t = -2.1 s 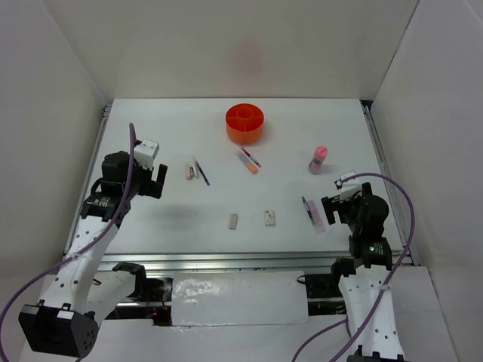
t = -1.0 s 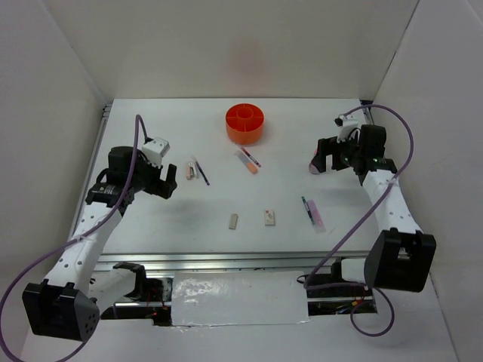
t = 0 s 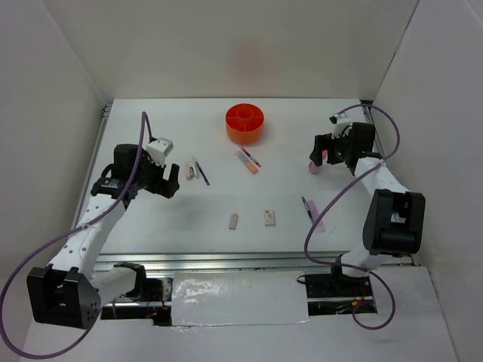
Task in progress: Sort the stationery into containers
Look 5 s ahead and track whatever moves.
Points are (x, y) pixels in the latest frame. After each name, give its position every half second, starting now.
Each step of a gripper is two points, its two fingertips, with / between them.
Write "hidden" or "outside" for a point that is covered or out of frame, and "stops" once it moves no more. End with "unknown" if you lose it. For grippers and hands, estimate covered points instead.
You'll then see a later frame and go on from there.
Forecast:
clear tube with pink cap: (318, 160) (318, 160) (309, 140) (283, 105) (252, 102) (246, 101) (245, 104) (245, 112) (244, 117) stops
robot's left gripper: (157, 176)/(178, 186) (159, 177)/(180, 187) (160, 177)/(180, 187) (160, 177)/(181, 187) (162, 173)/(182, 182) (162, 174)/(183, 183) (163, 174)/(183, 183) (163, 175)/(183, 183) (161, 159)/(179, 167) (180, 157)/(199, 158) (182, 156)/(194, 154)
robot's right gripper: (311, 156)/(331, 152) (313, 157)/(326, 154) (313, 151)/(323, 149) (273, 85)/(283, 78) (243, 100)/(252, 94) (241, 101)/(251, 95) (241, 102)/(251, 96) (239, 110)/(253, 102) (245, 102)/(262, 93) (294, 137)/(312, 131) (298, 148)/(316, 143)

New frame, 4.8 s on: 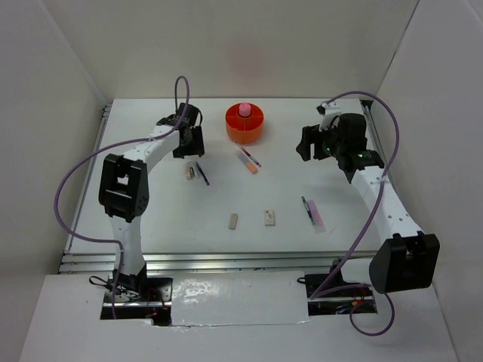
blue pen: (201, 171) (201, 171) (203, 171) (206, 171) (211, 130) (221, 110) (229, 96) (230, 96) (233, 104) (239, 107) (241, 106)
robot's left gripper: (183, 157)/(199, 155) (185, 161)/(197, 159) (194, 160)/(200, 158) (205, 159)/(207, 159) (208, 105)/(209, 105) (223, 92)/(225, 92) (231, 76)/(232, 76) (229, 80)/(230, 81) (231, 86)/(232, 87) (228, 96)/(235, 98) (178, 80)/(187, 84)
robot's right gripper: (298, 148)/(315, 143) (298, 149)/(316, 145) (298, 150)/(315, 146) (299, 150)/(316, 146) (302, 153)/(318, 148) (302, 153)/(318, 149) (302, 150)/(319, 146) (301, 152)/(318, 148) (301, 153)/(317, 149) (293, 155)/(308, 151) (260, 167)/(270, 165)

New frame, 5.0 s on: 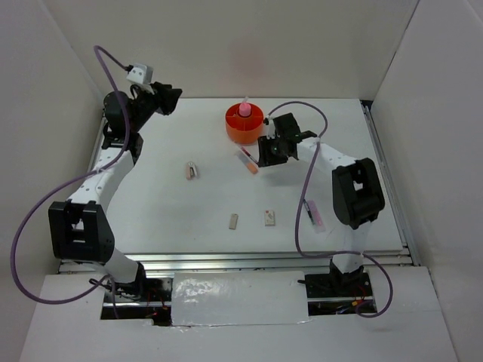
red pen: (250, 156) (250, 156) (250, 156) (251, 159) (248, 158) (229, 156) (221, 158) (221, 159) (220, 154) (219, 144) (218, 112)
robot's left gripper: (172, 86)/(182, 89) (169, 110)/(178, 112) (167, 110)/(176, 112) (164, 113)/(173, 115) (162, 116)/(170, 117) (185, 132)/(193, 131) (201, 143)/(207, 140) (205, 147)/(210, 143) (211, 144)/(212, 143) (208, 126)/(209, 125) (205, 84)/(208, 85)
robot's right gripper: (259, 166)/(268, 164) (253, 162)/(260, 160) (256, 165)/(262, 162) (255, 166)/(257, 165) (260, 177)/(261, 177) (241, 169)/(242, 168) (234, 172)/(235, 172) (233, 173)/(234, 172) (232, 173)/(233, 172) (229, 173)/(242, 163) (264, 156)/(280, 151)

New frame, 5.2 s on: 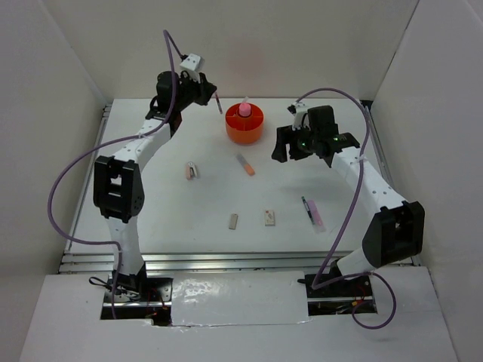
red pen: (218, 101) (226, 99) (230, 103) (234, 105) (240, 108) stops
green pen: (309, 213) (309, 213) (309, 213) (309, 213) (309, 213) (309, 213) (309, 213) (309, 213) (309, 213) (303, 212) (286, 208)
robot's left gripper: (213, 85)/(216, 86) (223, 83)/(225, 85) (228, 92)/(231, 93) (228, 85)/(239, 93) (224, 76)/(240, 86) (186, 101)/(210, 112) (180, 133)/(203, 143) (181, 135)/(203, 145) (182, 135)/(204, 144) (183, 135)/(205, 145) (200, 139)/(215, 162)
robot's right gripper: (272, 156)/(288, 152) (277, 160)/(292, 157) (278, 159)/(294, 156) (279, 159)/(295, 157) (291, 168)/(305, 164) (312, 207)/(326, 203) (305, 206)/(312, 203) (300, 200)/(305, 198) (299, 200)/(304, 198) (297, 197)/(297, 197) (274, 185)/(274, 185)

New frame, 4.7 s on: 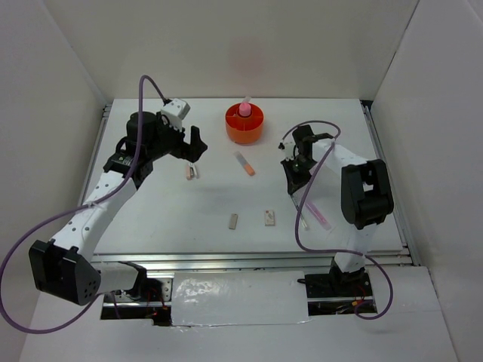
green pen: (299, 211) (280, 207) (271, 205) (267, 205) (266, 204) (268, 204) (243, 127) (222, 88) (229, 91) (232, 96) (230, 100)
robot's left gripper: (186, 135)/(207, 145) (223, 157)/(226, 185) (262, 217)/(250, 230) (279, 222)/(267, 231) (276, 221)/(269, 226) (276, 221)/(274, 223) (267, 117)/(269, 121) (218, 65)/(221, 67) (234, 74)/(236, 76) (235, 81)/(237, 83) (233, 84)/(236, 86)
robot's right gripper: (290, 193)/(290, 193) (269, 185)/(269, 185) (266, 187)/(266, 187) (265, 187)/(265, 187) (264, 186)/(264, 186) (259, 182)/(269, 189) (296, 159)/(308, 164) (300, 162)/(312, 167) (301, 164)/(312, 171) stops

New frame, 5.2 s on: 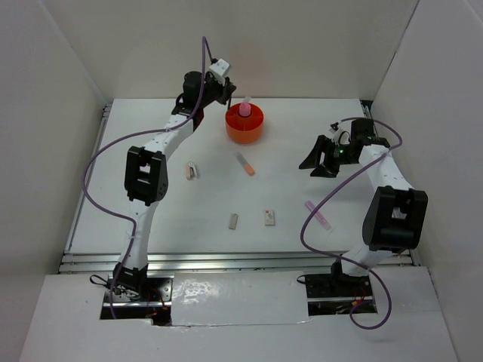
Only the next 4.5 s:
green pen: (229, 100) (232, 106) (239, 107) stops
purple highlighter: (318, 216) (318, 216) (318, 216) (318, 216) (312, 213) (286, 203) (260, 192) (245, 186) (243, 183) (242, 183)
robot's left gripper: (234, 86)/(236, 87) (236, 92)/(238, 93) (229, 87)/(242, 96) (195, 76)/(217, 89) (185, 125)/(207, 134) (185, 132)/(205, 137) (198, 147)/(213, 145) (219, 166)/(231, 165) (230, 173)/(239, 172) (235, 171)/(238, 171)
robot's right gripper: (300, 167)/(310, 174) (300, 168)/(310, 175) (305, 174)/(317, 178) (317, 215)/(332, 211) (318, 220)/(329, 215) (319, 220)/(323, 217) (270, 191)/(274, 188) (245, 194)/(249, 191) (243, 192)/(247, 189) (243, 191)/(247, 187)

